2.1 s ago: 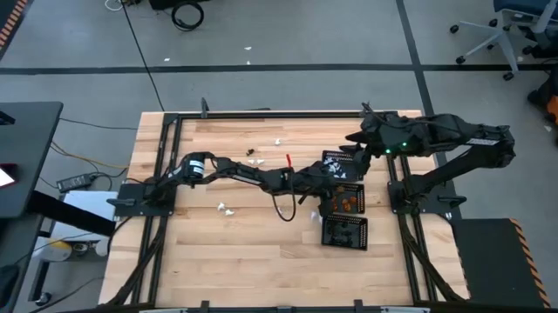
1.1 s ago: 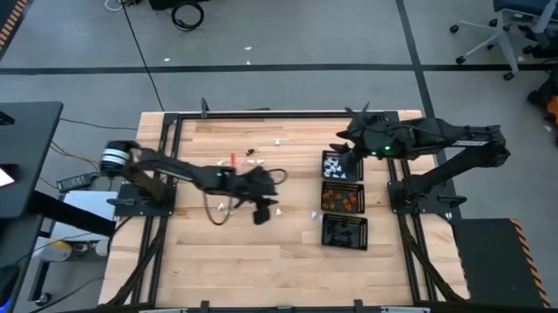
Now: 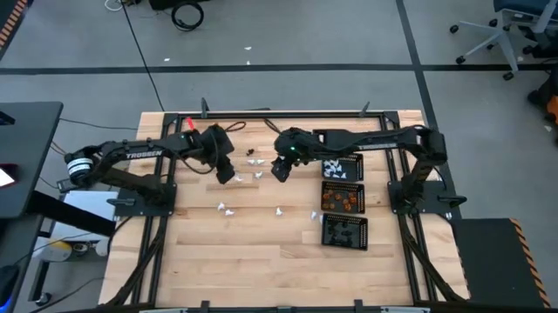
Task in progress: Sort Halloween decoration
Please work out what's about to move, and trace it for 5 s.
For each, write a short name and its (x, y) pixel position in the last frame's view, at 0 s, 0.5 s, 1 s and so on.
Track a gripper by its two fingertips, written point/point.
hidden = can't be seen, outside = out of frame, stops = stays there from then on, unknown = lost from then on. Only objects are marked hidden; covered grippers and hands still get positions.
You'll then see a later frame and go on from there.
robot's left gripper: (231, 162)/(234, 168) (224, 172)/(226, 178) (223, 174)/(224, 179) (229, 177)/(229, 177) (249, 177)/(249, 177) (289, 206)/(289, 206) (334, 223)/(334, 224) (339, 222)/(341, 229) (322, 227)/(323, 234) (278, 209)/(279, 212) (250, 199)/(251, 201)
robot's right gripper: (272, 163)/(278, 155) (271, 165)/(276, 157) (265, 162)/(271, 154) (268, 162)/(273, 154) (282, 152)/(287, 144) (309, 157)/(318, 152) (348, 163)/(357, 157) (346, 172)/(353, 163) (338, 172)/(345, 162) (308, 186)/(311, 175) (279, 201)/(281, 191)

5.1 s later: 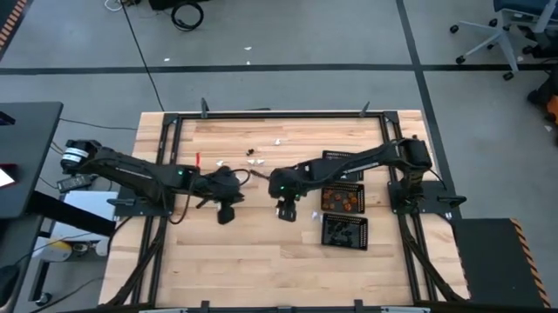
small white ghost: (278, 211) hidden hidden hidden hidden (263, 216) (256, 217) (257, 217) (258, 218) (258, 218) hidden
robot's left gripper: (245, 198)/(245, 200) (239, 194)/(239, 197) (238, 197)/(238, 199) (234, 201)/(234, 203) (233, 201)/(233, 203) (233, 201)/(233, 203) (241, 216)/(242, 221) (256, 210)/(257, 220) (265, 213)/(265, 224) (264, 217)/(263, 227) (262, 221)/(261, 231)
robot's right gripper: (277, 206)/(279, 196) (275, 216)/(275, 201) (274, 217)/(274, 202) (280, 220)/(279, 207) (279, 220)/(278, 210) (278, 218)/(278, 212) (276, 220)/(277, 213) (275, 212)/(274, 204) stops

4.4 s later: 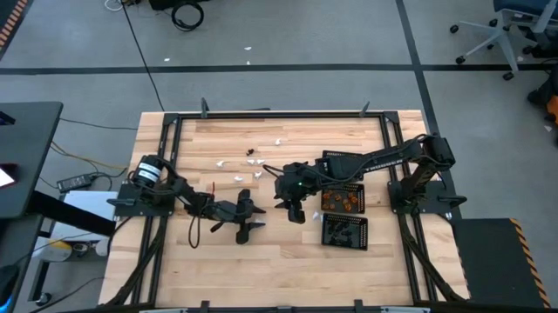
small white ghost: (258, 218) hidden hidden hidden hidden hidden hidden hidden hidden hidden (336, 165)
robot's left gripper: (264, 216)/(264, 226) (263, 221)/(261, 232) (261, 225)/(261, 228) (264, 223)/(263, 225) (284, 214)/(284, 216) (309, 190)/(309, 192) (333, 169)/(333, 171) (343, 164)/(344, 166) (345, 161)/(347, 167) (324, 163)/(325, 169) (312, 170)/(312, 176)
robot's right gripper: (275, 208)/(275, 199) (276, 208)/(275, 200) (276, 208)/(275, 200) (277, 207)/(277, 199) (291, 179)/(292, 171) (313, 162)/(315, 153) (327, 160)/(329, 152) (330, 163)/(332, 154) (333, 161)/(335, 152) (338, 151)/(340, 142) (330, 151)/(333, 142)

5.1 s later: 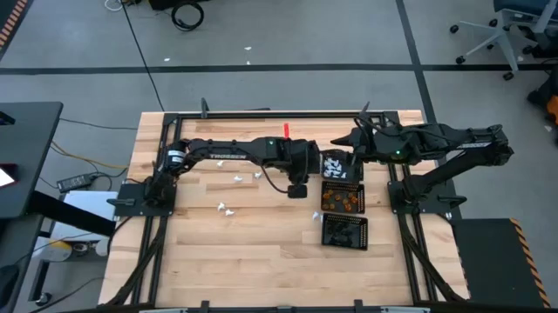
robot's left gripper: (308, 170)/(308, 176) (261, 173)/(261, 179) (229, 175)/(230, 182) (214, 164)/(216, 170) (209, 159)/(211, 165) stops
robot's right gripper: (328, 152)/(331, 143) (307, 168)/(308, 158) (262, 177)/(265, 168) (240, 175)/(243, 168) (230, 177)/(232, 169) (228, 189)/(230, 179) (227, 181)/(230, 169) (233, 184)/(235, 173) (233, 185)/(235, 176) stops

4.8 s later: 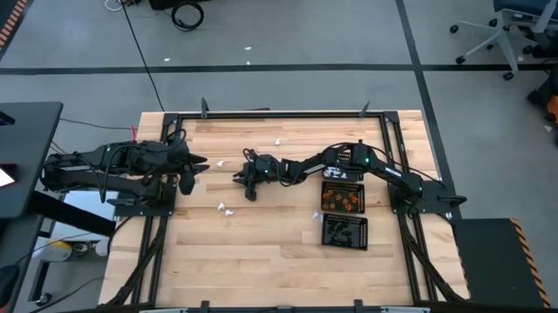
small white ghost: (239, 177) hidden hidden hidden hidden hidden (346, 167) stops
robot's left gripper: (207, 161)/(209, 166) (207, 161)/(209, 166) (207, 161)/(209, 166) (207, 161)/(209, 166) (207, 161)/(209, 166) (207, 160)/(210, 166) (216, 164)/(219, 170) (238, 161)/(240, 167) (231, 169)/(233, 174) (235, 163)/(238, 167) (236, 161)/(238, 166)
robot's right gripper: (234, 182)/(234, 179) (235, 183)/(235, 180) (239, 173)/(239, 169) (272, 170)/(273, 166) (318, 169)/(320, 165) (335, 170)/(337, 166) (331, 167)/(334, 160) (281, 150)/(285, 144) (260, 158)/(263, 150) (263, 157)/(266, 147) (251, 167)/(252, 157)

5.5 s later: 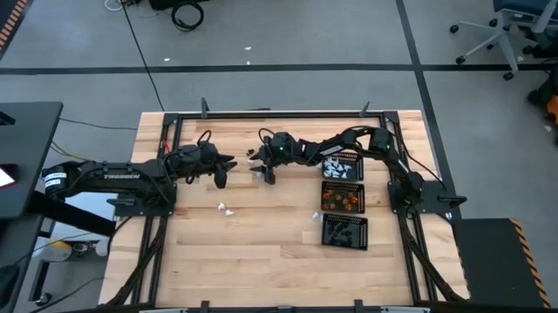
robot's right gripper: (250, 169)/(250, 159) (246, 169)/(246, 159) (246, 169)/(246, 160) (250, 168)/(250, 159) (254, 178)/(254, 169) (256, 179)/(256, 172) (257, 177)/(257, 175) (258, 175)/(258, 173) (265, 173)/(265, 171) (284, 169)/(285, 166) (323, 166)/(324, 163)

